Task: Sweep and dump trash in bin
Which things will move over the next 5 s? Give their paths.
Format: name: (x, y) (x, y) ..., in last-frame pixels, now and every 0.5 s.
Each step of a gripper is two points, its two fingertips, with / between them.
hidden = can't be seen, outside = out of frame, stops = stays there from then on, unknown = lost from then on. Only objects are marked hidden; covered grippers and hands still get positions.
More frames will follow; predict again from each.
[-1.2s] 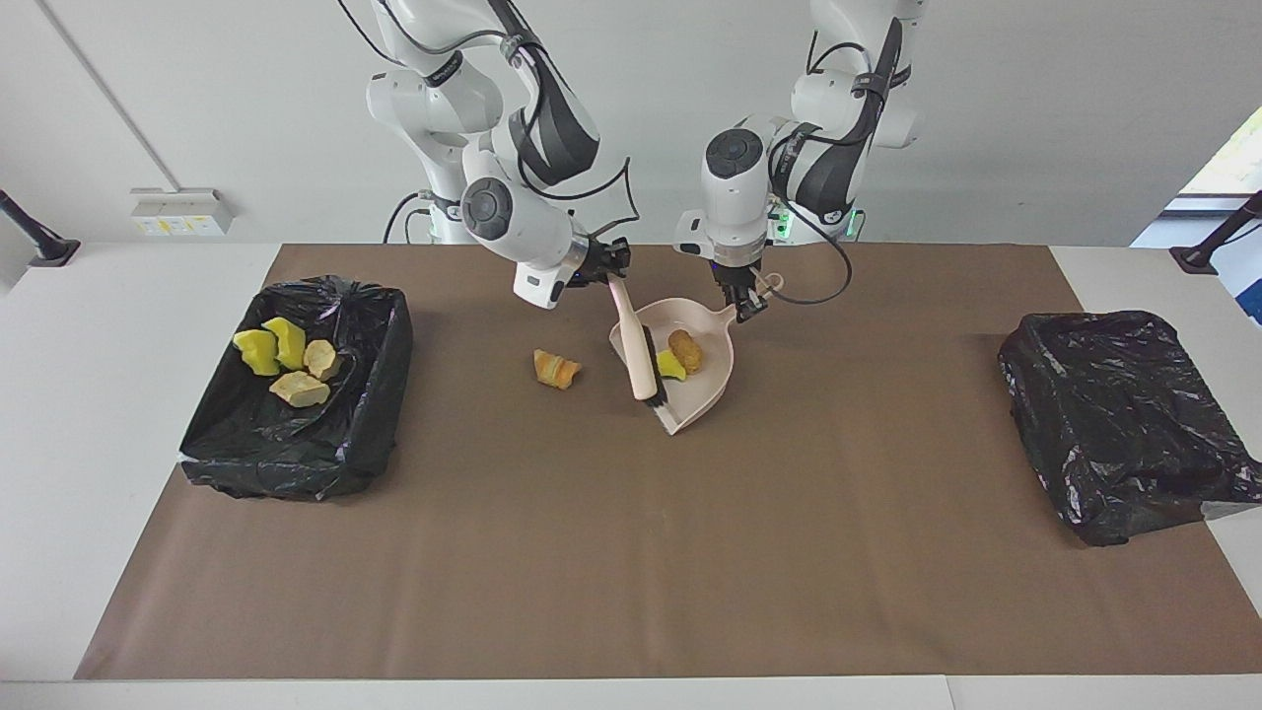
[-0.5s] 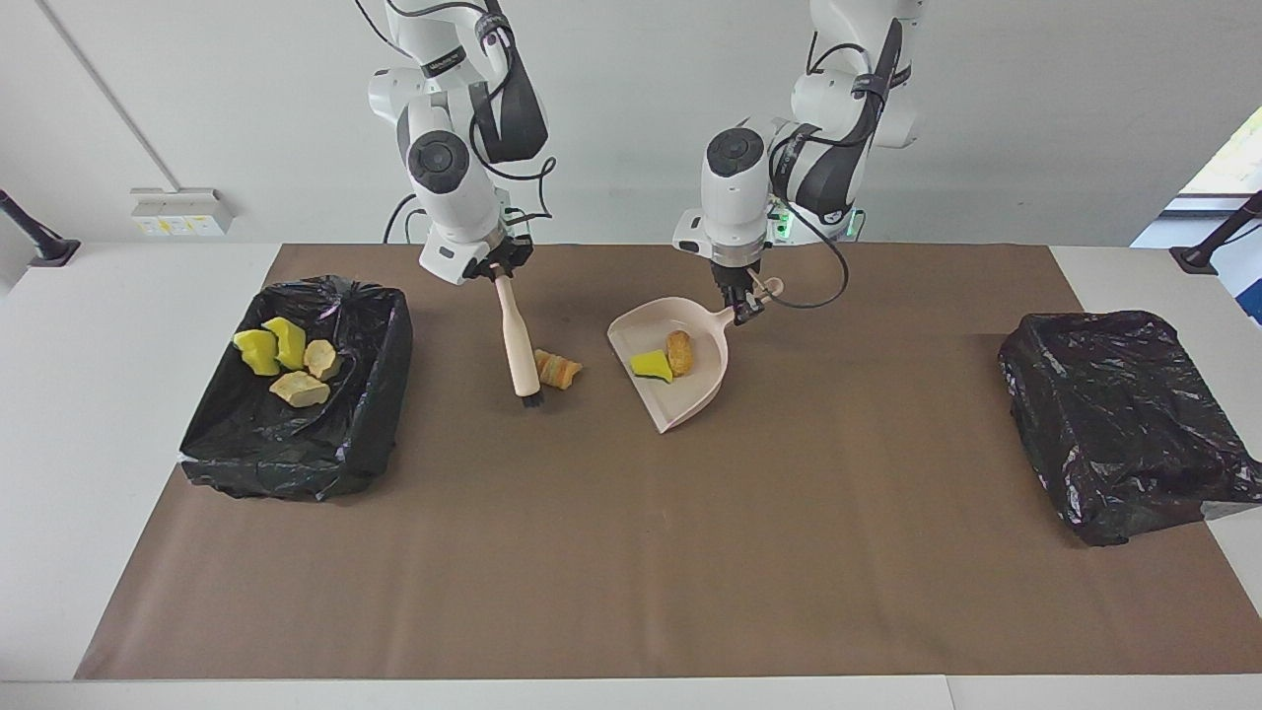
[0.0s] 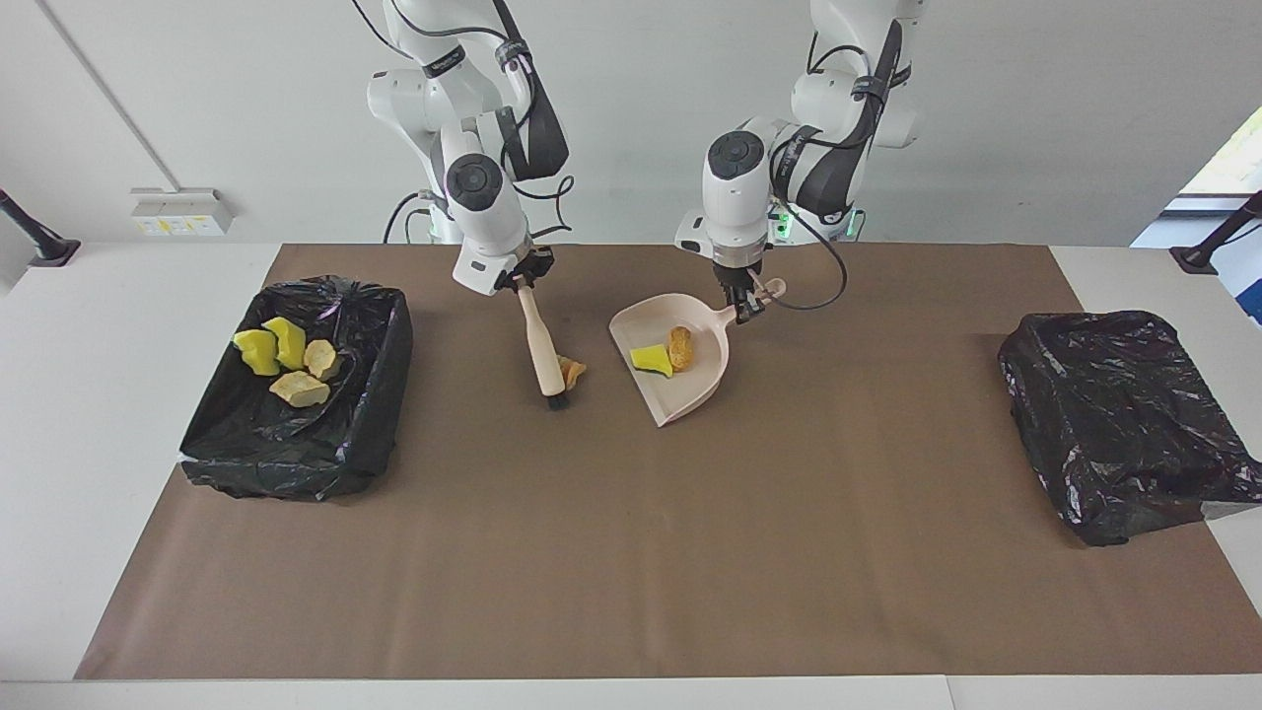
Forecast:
beige hand brush: (542, 347) (639, 329) (612, 315) (591, 304) (627, 299) (655, 309) stops
pink dustpan: (674, 351) (675, 351) (710, 354) (765, 353) (924, 359) (1083, 369) (1178, 374) (1214, 363) (1205, 361) (1110, 389) (941, 442)
striped croissant piece: (566, 371) (667, 363) (695, 366) (742, 369) (905, 375) (1063, 384) (1121, 398) (1099, 415) (1086, 422) hidden (1086, 422)
brown oval food piece: (680, 347) (694, 345) (729, 351) (783, 353) (943, 354) (1103, 362) (1171, 371) (1132, 390) (1106, 400) hidden (1106, 400)
yellow wedge: (651, 359) (694, 371) (727, 377) (779, 381) (952, 385) (1119, 395) (1185, 405) (1162, 432) (1148, 446) stops
robot's left gripper: (734, 309)/(742, 322) (735, 309)/(743, 322) (751, 321)/(757, 335) (835, 323)/(842, 337) (997, 313)/(1009, 326) (1175, 319)/(1193, 333) outside outside outside (1230, 341)/(1240, 361) (1001, 381)/(1017, 396)
robot's right gripper: (518, 289)/(531, 285) (614, 271)/(626, 265) (596, 253)/(610, 248) (576, 241)/(590, 239) (608, 237)/(622, 235) (651, 257)/(664, 256) (651, 264)/(664, 263) (646, 261)/(658, 260) (646, 263)/(666, 262) (629, 285)/(679, 284) (542, 317)/(598, 322)

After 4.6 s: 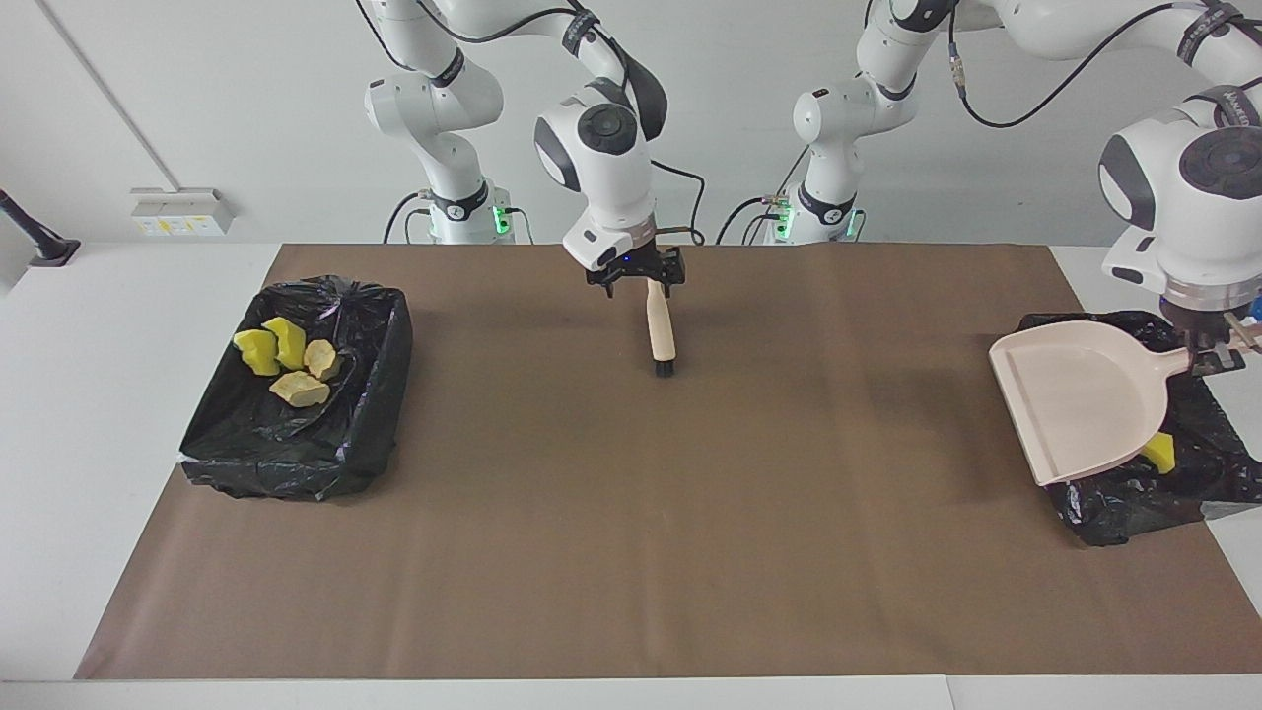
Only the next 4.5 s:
pink dustpan: (1086, 396) (904, 454) (789, 460) (713, 471) (680, 500) stops
robot's left gripper: (1194, 348)/(1206, 367) (960, 385)/(977, 398) (808, 375)/(827, 382) (706, 387)/(726, 390) (665, 424)/(685, 423) (655, 422)/(695, 421) (771, 334)/(833, 330) (876, 228)/(943, 229) (938, 206)/(1012, 209) (955, 209)/(1030, 212)
robot's right gripper: (616, 293)/(668, 293) (534, 319)/(591, 324) (423, 316)/(486, 324) (269, 234)/(339, 244) (257, 223)/(324, 231) (263, 225)/(331, 232) stops

